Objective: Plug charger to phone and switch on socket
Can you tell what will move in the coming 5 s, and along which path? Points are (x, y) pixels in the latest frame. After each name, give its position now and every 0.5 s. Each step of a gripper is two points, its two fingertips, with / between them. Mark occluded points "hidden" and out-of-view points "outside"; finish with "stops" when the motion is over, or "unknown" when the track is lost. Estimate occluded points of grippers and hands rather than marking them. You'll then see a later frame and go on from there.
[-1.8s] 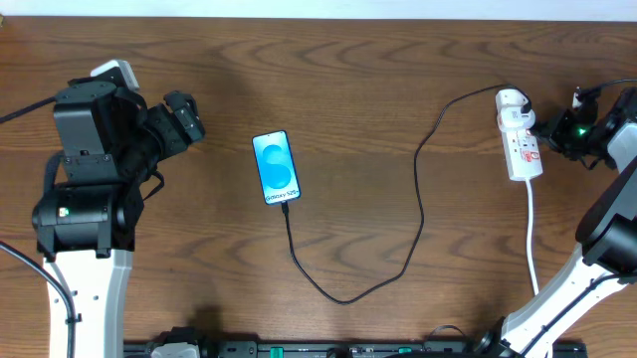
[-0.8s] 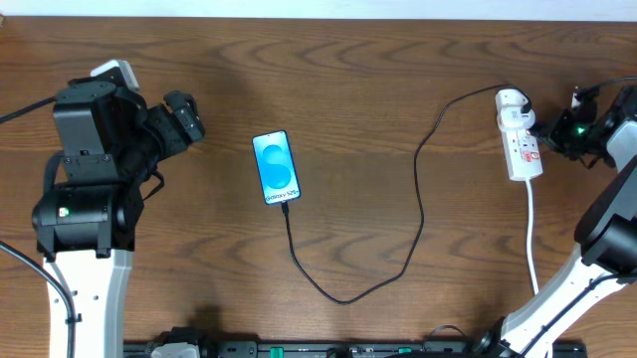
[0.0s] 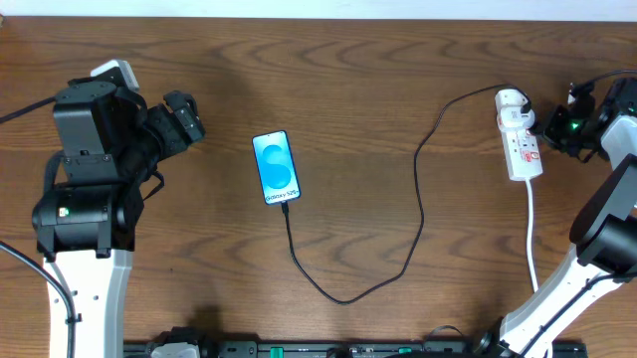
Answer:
robot's right gripper: (529, 129)/(529, 129) (528, 129)/(528, 129) (527, 131)/(527, 131) (470, 134)/(470, 134) (471, 136)/(471, 136) (474, 136)/(474, 136) (486, 138)/(486, 138) (543, 140)/(545, 142) (564, 125)/(571, 131) (511, 115)/(522, 119) (497, 124)/(540, 130)

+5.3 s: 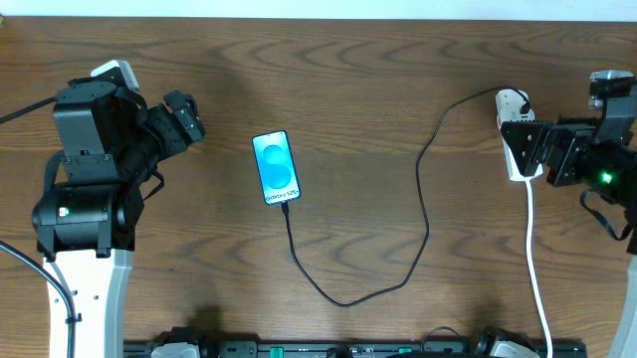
robot's left gripper: (141, 120)/(191, 100) (141, 120)/(191, 100) (141, 120)/(191, 100) (141, 120)/(191, 100) (141, 120)/(191, 100) (141, 120)/(191, 100) (138, 147)/(188, 130) (155, 198)/(206, 194) (152, 205)/(203, 202) (159, 203)/(210, 202) (159, 203)/(210, 202)
robot's right gripper: (504, 125)/(554, 123) (508, 133)/(565, 123) (489, 155)/(552, 151) (476, 200)/(531, 203) stops

